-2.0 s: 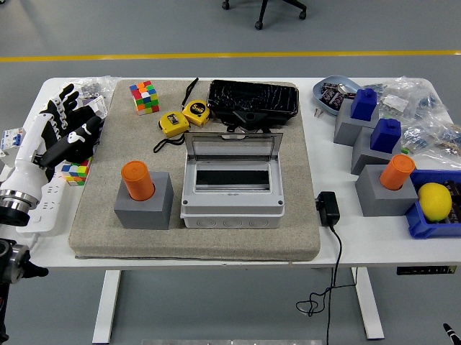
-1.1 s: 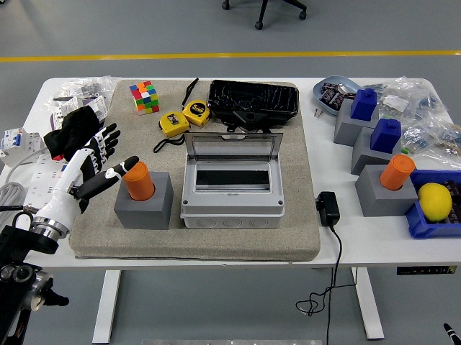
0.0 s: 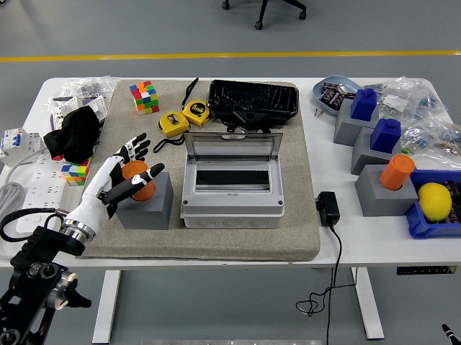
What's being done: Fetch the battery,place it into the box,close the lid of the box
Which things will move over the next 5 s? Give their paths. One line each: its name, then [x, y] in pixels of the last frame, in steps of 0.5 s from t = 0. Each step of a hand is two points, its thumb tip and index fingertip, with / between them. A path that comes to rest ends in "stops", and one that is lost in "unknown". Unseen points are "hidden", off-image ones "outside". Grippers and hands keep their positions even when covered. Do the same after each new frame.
orange cylindrical battery: [138, 180] [140, 180] [144, 179] [143, 180] [143, 180] [140, 181] [140, 180] [140, 172] [146, 155] [218, 170] [240, 181]
left robot hand: [163, 165]/[145, 134] [174, 182]/[148, 135] [179, 182]/[164, 146] [178, 180]/[163, 148] [178, 178]/[163, 160] [176, 176]/[154, 167] [176, 172]/[153, 165] [177, 160]/[154, 155] [187, 144]/[162, 137] [268, 174]/[241, 155] [288, 193]/[265, 169]
human hand on the left: outside outside outside outside [27, 31]/[19, 37] [74, 42]/[67, 49] [100, 41]/[104, 37] [132, 44]/[128, 43] [132, 46]/[128, 44] [120, 29]/[116, 29] outside
human hand on the right: outside outside outside outside outside [174, 48]/[179, 56] [236, 64]/[242, 71] [240, 71]/[244, 79] [218, 95]/[219, 109] [216, 124]/[218, 139] [214, 125]/[217, 147]

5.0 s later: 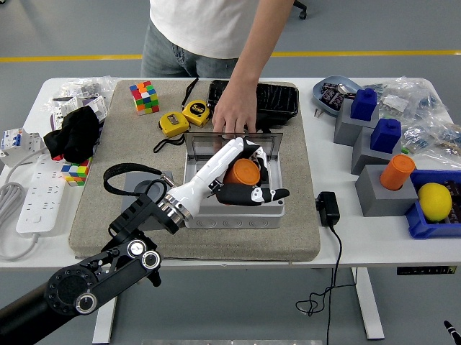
orange cylindrical battery: [240, 181] [241, 178] [236, 171] [234, 169] [237, 173] [235, 173] [235, 178] hidden hidden hidden hidden
left robot hand: [288, 193]/[265, 169] [290, 188]/[267, 165] [283, 179]/[261, 160] [280, 182]/[260, 158] [283, 194]/[267, 156] [284, 192]/[265, 158] [283, 187]/[274, 155] [296, 187]/[287, 166] [286, 121]/[293, 129] [253, 62]/[265, 74] [269, 103]/[264, 93]

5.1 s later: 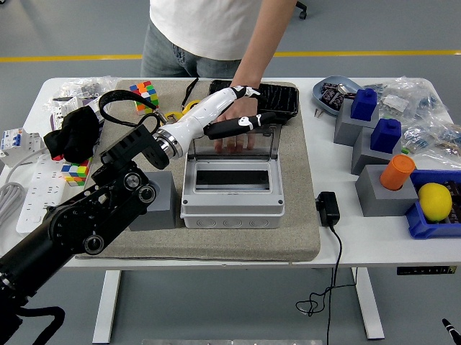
transparent hinged box lid: [233, 142] [233, 144] [234, 150] [234, 163] [233, 175] stops
left robot hand: [275, 116]/[265, 100] [270, 145]/[252, 122] [271, 160]/[251, 138] [278, 187]/[258, 165] [282, 186]/[266, 161] [221, 98]/[220, 81] [71, 46]/[101, 45] [39, 65]/[53, 60] [58, 77]/[49, 59] [58, 64]/[42, 35] [75, 66]/[61, 34]
right robot hand: [444, 320]/[460, 318] [444, 321]/[460, 320] [444, 322]/[460, 320] [445, 321]/[460, 320] [446, 321]/[460, 319] [444, 322]/[460, 321] [443, 325]/[460, 323] [443, 324]/[460, 322] [446, 310]/[460, 307] [450, 289]/[460, 285] [452, 286]/[460, 283]
human hand on the right: [215, 124]/[218, 150] [215, 124]/[218, 150] [214, 124]/[219, 151] [214, 126]/[219, 152] [209, 117]/[225, 127] [131, 78]/[154, 75] outside outside outside outside outside

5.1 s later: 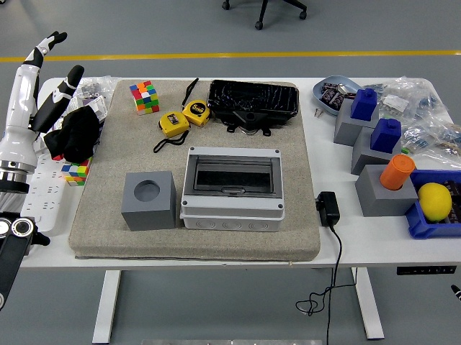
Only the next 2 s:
left robot hand: [80, 67]/[66, 34] [112, 80]/[104, 51] [132, 89]/[127, 60] [136, 97]/[134, 71] [140, 97]/[139, 75]
right robot hand: [452, 286]/[460, 283] outside [452, 327]/[460, 325] [455, 341]/[460, 340] [441, 341]/[460, 341]

